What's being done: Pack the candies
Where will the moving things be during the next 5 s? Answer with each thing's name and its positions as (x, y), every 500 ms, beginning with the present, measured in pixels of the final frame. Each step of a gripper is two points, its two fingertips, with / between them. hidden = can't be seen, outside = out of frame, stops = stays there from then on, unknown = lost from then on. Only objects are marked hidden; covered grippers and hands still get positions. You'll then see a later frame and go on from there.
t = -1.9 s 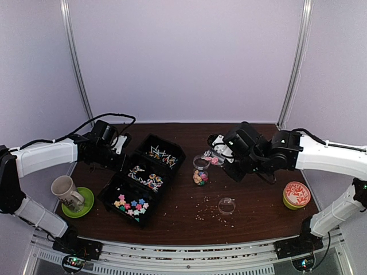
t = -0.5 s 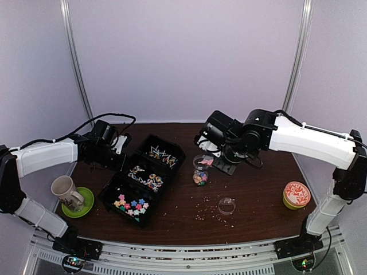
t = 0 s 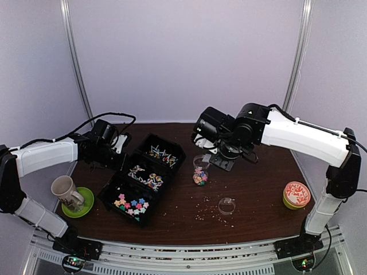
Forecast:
black three-compartment candy bin: (143, 178) (143, 178) (145, 176) (151, 156) (150, 163) (145, 176) (143, 179) (143, 183) (142, 184) (138, 184) (136, 182)
metal scoop: (208, 156) (206, 154) (192, 148) (192, 131) (187, 143) (179, 169) (173, 181) (163, 186) (156, 187) (150, 187) (145, 184)
robot's left gripper: (129, 166)/(131, 166) (129, 166)/(131, 166) (133, 165)/(134, 165) (137, 153)/(138, 152) (138, 156)/(139, 156) (134, 165)/(136, 165) (134, 168)/(136, 168) (135, 169)/(137, 170) (134, 171)/(136, 171) (131, 171)/(133, 172) (129, 169)/(131, 170)
robot's right gripper: (221, 157)/(222, 156) (220, 155)/(221, 154) (204, 151)/(205, 150) (208, 136)/(209, 135) (201, 144)/(202, 143) (191, 168)/(191, 166) (186, 179)/(186, 178) (177, 182)/(177, 181) (169, 188)/(169, 186) (162, 189)/(162, 187) (154, 187)/(155, 186)

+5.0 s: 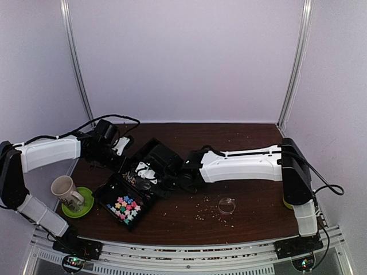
black three-compartment candy bin: (136, 182) (138, 180) (143, 177) (144, 179) (142, 180) stops
metal scoop: (144, 184) (144, 181) (150, 178) (154, 176) (159, 166) (163, 156) (180, 150) (202, 149) (214, 155) (217, 160) (217, 162)
robot's right gripper: (153, 187)/(154, 186) (153, 187)/(153, 186) (155, 180)/(156, 180) (163, 183)/(163, 182) (166, 177)/(167, 176) (172, 167)/(173, 166) (192, 157)/(193, 156) (214, 159)/(215, 158) (226, 165)/(227, 164) (229, 163)/(230, 162) (229, 168)/(229, 166)

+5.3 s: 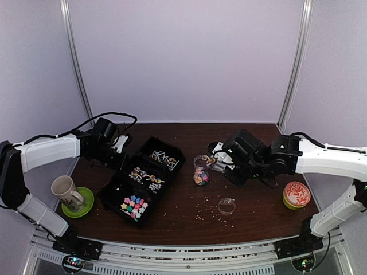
black three-compartment candy bin: (141, 181) (141, 181) (141, 181) (142, 182) (138, 182) (135, 186) (134, 187) stops
metal scoop: (217, 164) (215, 164) (215, 162) (200, 153) (183, 160) (170, 168) (166, 172) (167, 170) (166, 170) (163, 171) (159, 169)
robot's left gripper: (129, 167)/(131, 167) (129, 167)/(131, 167) (129, 167)/(131, 167) (130, 168)/(132, 169) (126, 168)/(128, 169) (125, 173)/(127, 174) (123, 173)/(125, 174) (123, 174)/(125, 175) (125, 174)/(127, 175) (127, 176)/(128, 177) (123, 173)/(125, 174)
robot's right gripper: (229, 168)/(230, 166) (227, 167)/(228, 165) (228, 164)/(228, 162) (213, 154)/(214, 153) (194, 161)/(195, 159) (188, 168)/(189, 167) (188, 175)/(188, 174) (187, 173)/(188, 172) (188, 169)/(189, 168) (181, 177)/(181, 176) (174, 175)/(174, 174)

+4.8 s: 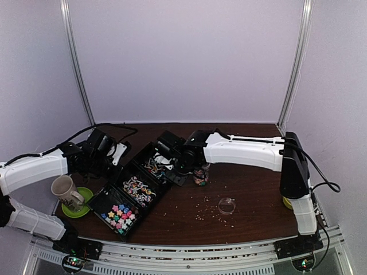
metal scoop: (161, 171) (156, 167) (158, 167) (162, 168) (165, 160) (170, 151) (183, 143) (203, 145) (214, 154) (217, 160) (217, 163)
robot's right gripper: (176, 176)/(177, 175) (166, 171)/(167, 170) (165, 173)/(166, 172) (172, 175)/(173, 175) (174, 165)/(175, 164) (180, 160)/(181, 159) (193, 149)/(194, 148) (216, 153)/(217, 152) (228, 160)/(228, 159) (229, 164)/(229, 163) (227, 164)/(228, 163)

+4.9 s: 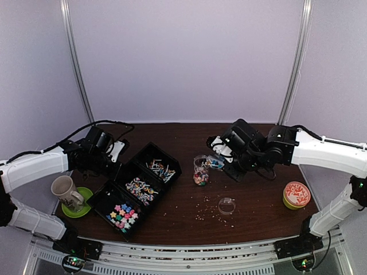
metal scoop: (217, 163) (216, 162) (216, 160) (205, 155) (181, 164) (167, 172) (163, 175) (160, 175) (157, 171) (153, 168) (159, 169)
robot's right gripper: (227, 165)/(228, 164) (227, 163)/(228, 162) (229, 161)/(230, 160) (218, 157)/(219, 156) (196, 164)/(196, 162) (186, 170)/(187, 169) (187, 172)/(187, 171) (180, 177)/(181, 175) (171, 175)/(171, 174) (162, 174)/(162, 173) (168, 176)/(169, 175)

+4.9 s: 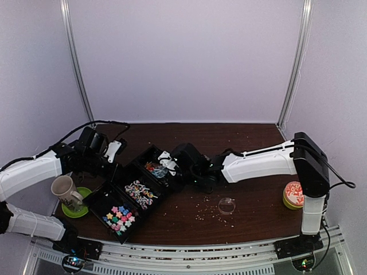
metal scoop: (158, 171) (164, 163) (170, 152) (182, 146) (198, 146) (213, 155) (216, 161) (216, 160) (214, 157) (211, 152) (208, 148)
robot's right gripper: (167, 176)/(167, 175) (174, 169)/(174, 168) (183, 160)/(184, 159) (189, 153)/(190, 152) (213, 155)/(214, 154) (224, 160)/(225, 159) (227, 164)/(228, 163) (228, 163)/(229, 162) (227, 161)/(228, 160) (218, 156)/(219, 155) (216, 154)/(216, 153)

